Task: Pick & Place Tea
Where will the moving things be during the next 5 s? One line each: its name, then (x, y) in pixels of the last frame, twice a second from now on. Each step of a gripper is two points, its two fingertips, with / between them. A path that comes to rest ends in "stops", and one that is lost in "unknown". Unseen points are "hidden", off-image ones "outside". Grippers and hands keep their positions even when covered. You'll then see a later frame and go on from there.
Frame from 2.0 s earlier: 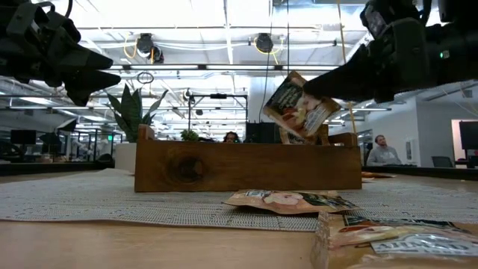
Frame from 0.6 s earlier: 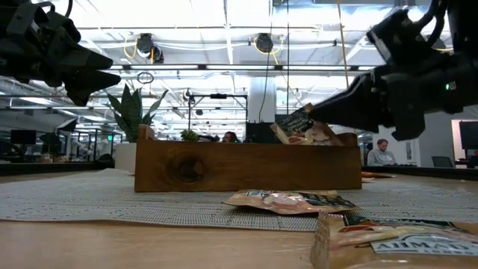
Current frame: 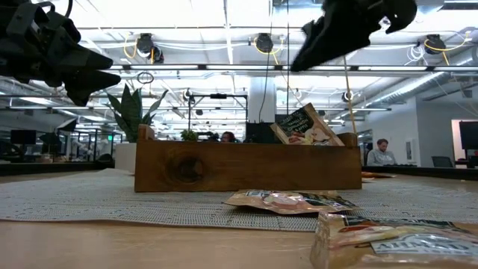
robot's right gripper: (293, 75)/(288, 76) (304, 104)/(297, 106) (306, 130)/(297, 130) (302, 116)/(296, 117) (297, 111)/(296, 111) (304, 125)/(304, 125) (311, 128)/(311, 128) (309, 126)/(309, 126) (311, 128)/(311, 128) (300, 110)/(301, 108) (288, 71)/(288, 71)

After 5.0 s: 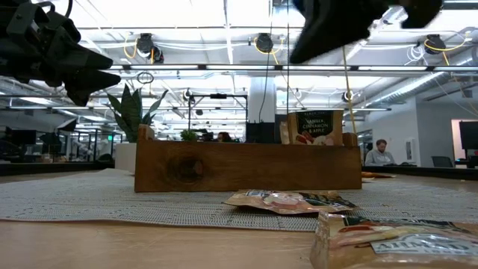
brown tea packet: (315, 137) (313, 143) (313, 146) (315, 147) (316, 148) (311, 148) (313, 147) (312, 146) (312, 146) (312, 146) hidden
brown tea packet: (291, 202) (291, 202) (291, 202) (291, 202) (291, 202) (291, 202) (291, 202) (291, 202) (291, 202) (291, 202) (279, 200)
wooden box: (248, 164) (247, 164) (250, 164) (254, 164) stops
robot's right gripper: (288, 71)/(288, 71) (299, 145)/(299, 145) (311, 163)/(311, 163) (310, 173)/(310, 173) (309, 168)/(309, 168) (302, 158)/(302, 158) (303, 157)/(303, 157) (292, 135)/(292, 135) (291, 72)/(267, 76) (292, 163)/(259, 152) (299, 229)/(280, 207)

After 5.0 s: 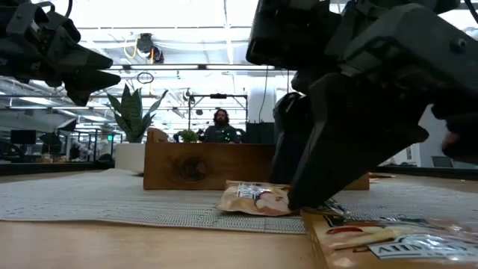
brown tea packet: (279, 200) (309, 201) (314, 189) (318, 131) (329, 96) (319, 100) (312, 106) (312, 121) (317, 128) (320, 134) (320, 133)
brown tea packet: (403, 245) (411, 245) (411, 240) (412, 230) (412, 247) stops
robot's right gripper: (299, 229)/(280, 207) (322, 205)/(301, 197) (306, 193)/(304, 193) (315, 120)/(315, 120) (332, 95)/(332, 95) (316, 90)/(316, 90) (314, 100)/(314, 100) (314, 114)/(314, 114) (320, 132)/(321, 127) (324, 112)/(326, 101) (317, 107)/(309, 102)

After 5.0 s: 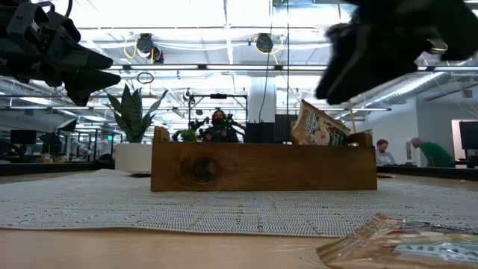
brown tea packet: (320, 133) (321, 133) (321, 132) (321, 121) (321, 107) (324, 122) (328, 126) (327, 129) (324, 137) (324, 136) (324, 132)
robot's right gripper: (317, 107)/(309, 102) (298, 85)/(292, 84) (301, 112)/(293, 111) (306, 113)/(301, 113) (304, 86)/(304, 86) (304, 95)/(304, 95) (321, 110)/(321, 110) (322, 111)/(322, 111) (315, 118)/(315, 118) (313, 116)/(313, 116) (321, 114)/(321, 114)

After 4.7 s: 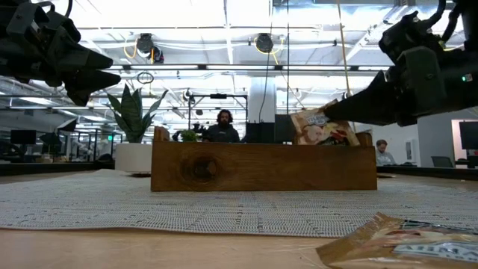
brown tea packet: (325, 133) (323, 131) (322, 139) (321, 141) stops
brown tea packet: (412, 247) (412, 247) (412, 247) (412, 247) (412, 247) (412, 247) (412, 247) (409, 243) (401, 234) (394, 224) (354, 127)
robot's right gripper: (320, 118)/(320, 118) (320, 113)/(320, 113) (315, 127)/(315, 127) (315, 128)/(315, 128) (312, 107)/(313, 108) (343, 12)/(324, 15) outside/(360, 42) outside/(365, 186) outside/(354, 251) outside (388, 89)/(388, 89)

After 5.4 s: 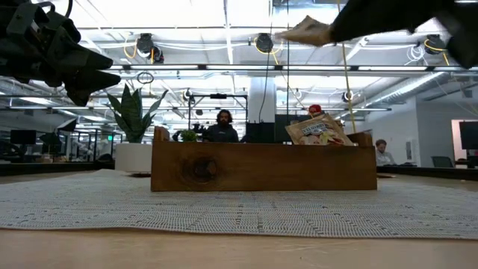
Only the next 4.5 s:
brown tea packet: (317, 33) (323, 99) (326, 116) (328, 127) (326, 131) (326, 131) (327, 131) stops
robot's right gripper: (321, 44)/(321, 44) (328, 99)/(328, 99) (335, 122)/(335, 122) (335, 135)/(335, 135) (337, 138)/(332, 130) (331, 90)/(326, 70) (306, 38)/(305, 33) (320, 95)/(315, 96) (329, 110)/(324, 110) (331, 108)/(331, 108)

